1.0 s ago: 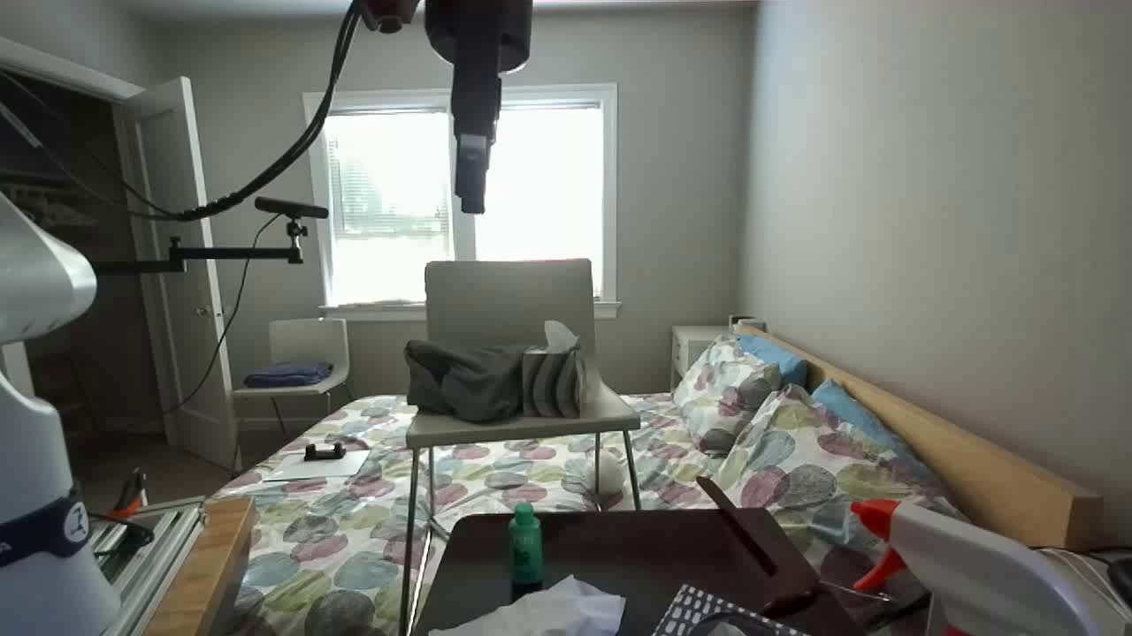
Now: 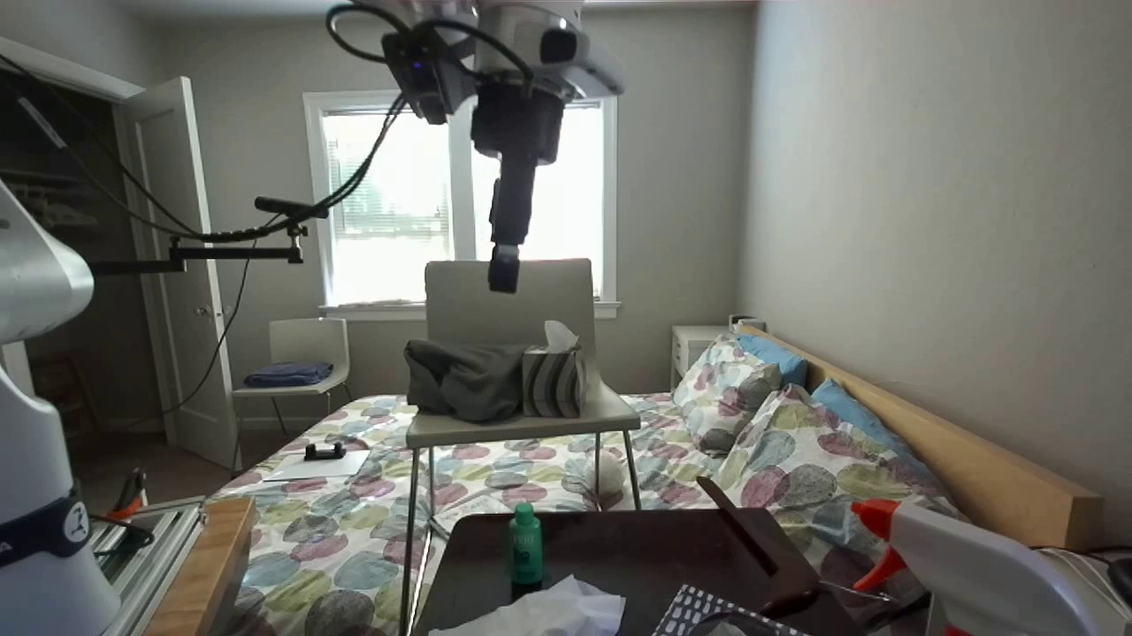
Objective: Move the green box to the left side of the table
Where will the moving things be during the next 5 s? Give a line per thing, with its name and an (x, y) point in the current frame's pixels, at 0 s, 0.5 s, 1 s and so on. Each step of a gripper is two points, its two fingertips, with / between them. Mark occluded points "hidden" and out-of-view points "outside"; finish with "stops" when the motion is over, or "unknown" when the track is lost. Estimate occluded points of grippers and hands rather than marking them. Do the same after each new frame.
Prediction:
small green bottle: (527, 548) (527, 548) (527, 548) (527, 548) (527, 548) (527, 548) (529, 549) (544, 534) (591, 482) (665, 467) (716, 482)
gripper: (501, 289)/(499, 284) (565, 396)/(551, 376) (545, 456)/(536, 429) (542, 459)/(534, 431) (509, 514)/(503, 480) (510, 538)/(504, 502) (520, 548)/(514, 525) (532, 532)/(528, 521) (580, 480)/(577, 469) (665, 461)/(665, 445) (698, 477)/(697, 460)

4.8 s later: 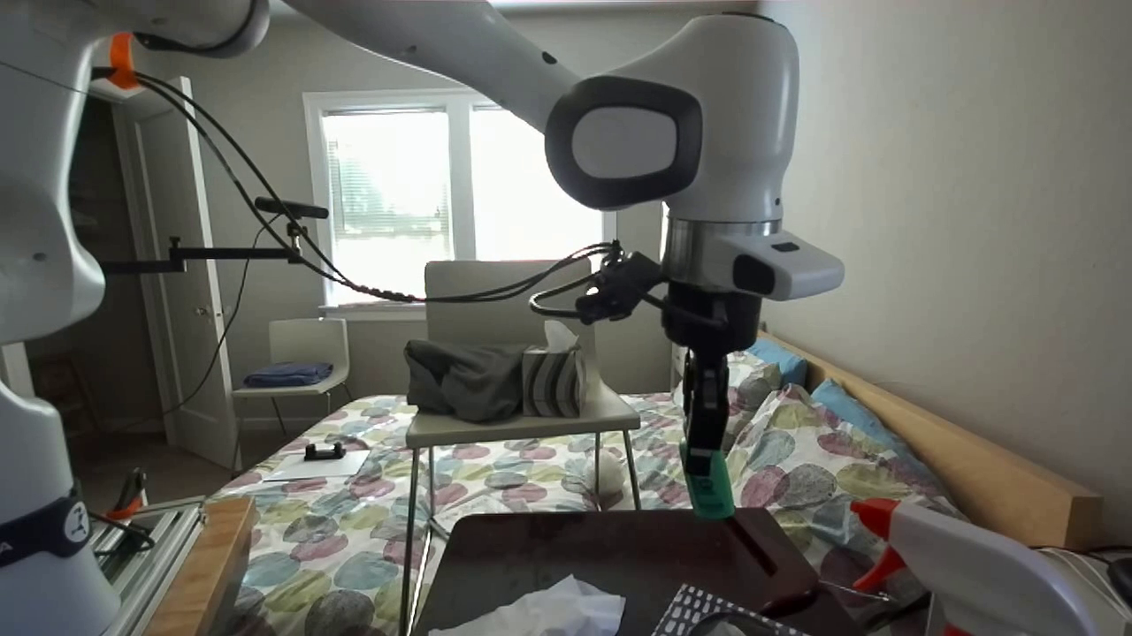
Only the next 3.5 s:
small green bottle: (706, 470) (732, 499) (759, 529) (765, 582) (776, 615) stops
gripper: (695, 475)/(694, 458) (711, 486)/(709, 469) (759, 530)/(754, 512) (756, 583)/(751, 563) (765, 621)/(759, 598) (782, 607)/(763, 554) (764, 468)/(744, 432) (749, 376)/(719, 359)

